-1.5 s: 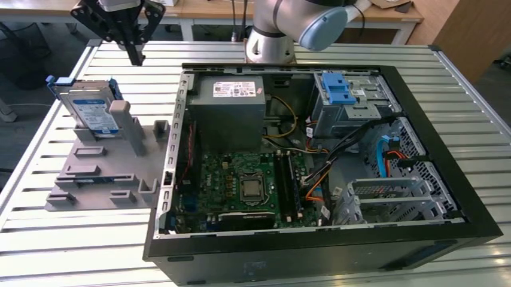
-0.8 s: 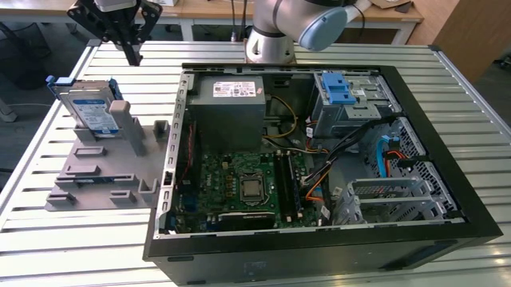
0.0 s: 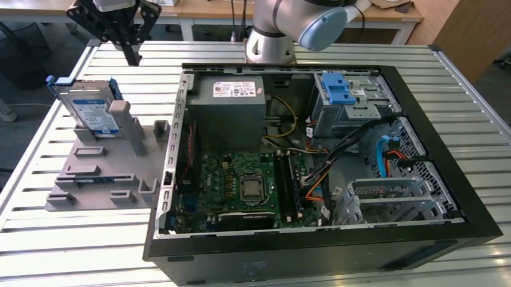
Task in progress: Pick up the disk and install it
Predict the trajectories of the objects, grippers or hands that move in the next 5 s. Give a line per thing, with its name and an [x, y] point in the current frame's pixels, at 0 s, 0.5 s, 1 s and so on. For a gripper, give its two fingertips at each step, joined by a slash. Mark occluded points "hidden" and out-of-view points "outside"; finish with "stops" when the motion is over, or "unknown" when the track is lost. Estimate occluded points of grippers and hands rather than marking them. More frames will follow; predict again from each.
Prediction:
black two-finger gripper: [131, 65]/[137, 65] [129, 65]/[135, 65] [127, 65]/[133, 65] [126, 65]/[131, 65] [123, 65]/[129, 65] [120, 65]/[126, 65] [118, 65]/[123, 65] [115, 66]/[121, 66] [112, 66]/[117, 67] [109, 67]/[114, 67] [106, 67]/[112, 67]

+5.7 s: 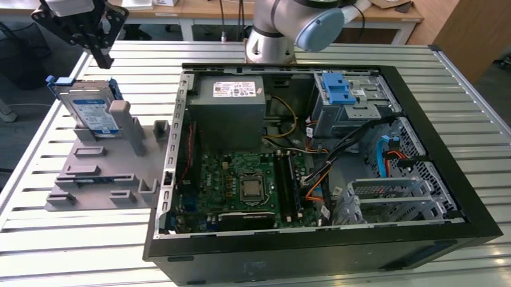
black two-finger gripper: [102, 68]/[108, 68] [100, 68]/[106, 68] [99, 68]/[105, 68] [98, 67]/[104, 68] [96, 67]/[102, 68] [92, 68]/[99, 68] [89, 68]/[95, 68] [85, 68]/[91, 69] [81, 68]/[87, 69] [77, 68]/[83, 69] [74, 68]/[80, 69]

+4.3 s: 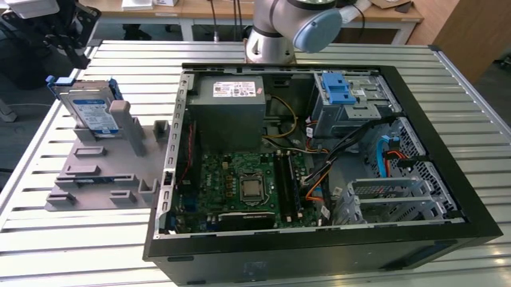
black two-finger gripper: [78, 68]/[85, 69] [75, 68]/[82, 69] [72, 68]/[78, 69] [68, 68]/[74, 69] [63, 68]/[69, 69] [58, 69]/[64, 70] [53, 69]/[58, 70] stops

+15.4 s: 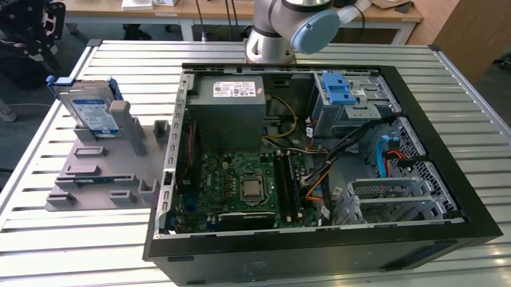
black two-finger gripper: [53, 70]/[57, 69] [53, 70]/[57, 69] [54, 70]/[58, 68] [54, 71]/[58, 68] [51, 73]/[60, 67] [49, 76]/[62, 66] [48, 80]/[63, 65] [48, 82]/[64, 65] [48, 84]/[65, 65] stops

